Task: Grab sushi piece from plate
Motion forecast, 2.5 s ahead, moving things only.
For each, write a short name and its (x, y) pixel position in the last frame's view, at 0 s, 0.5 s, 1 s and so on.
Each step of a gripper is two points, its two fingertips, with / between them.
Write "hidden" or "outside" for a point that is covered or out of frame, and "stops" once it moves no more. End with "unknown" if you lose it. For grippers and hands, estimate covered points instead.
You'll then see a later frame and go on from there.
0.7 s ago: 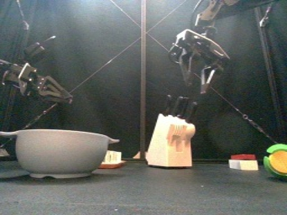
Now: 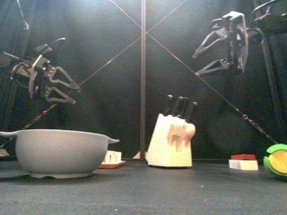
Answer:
left gripper: (79, 91)/(74, 103) (96, 81)/(86, 99) (112, 112)/(97, 122) (123, 137)/(103, 141) (123, 151)/(102, 153) (123, 156)/(101, 158)
right gripper: (193, 57)/(196, 74) (202, 50)/(198, 67) (213, 51)/(208, 68) (218, 54)/(213, 70) (216, 57)/(213, 73) (216, 59)/(212, 74)

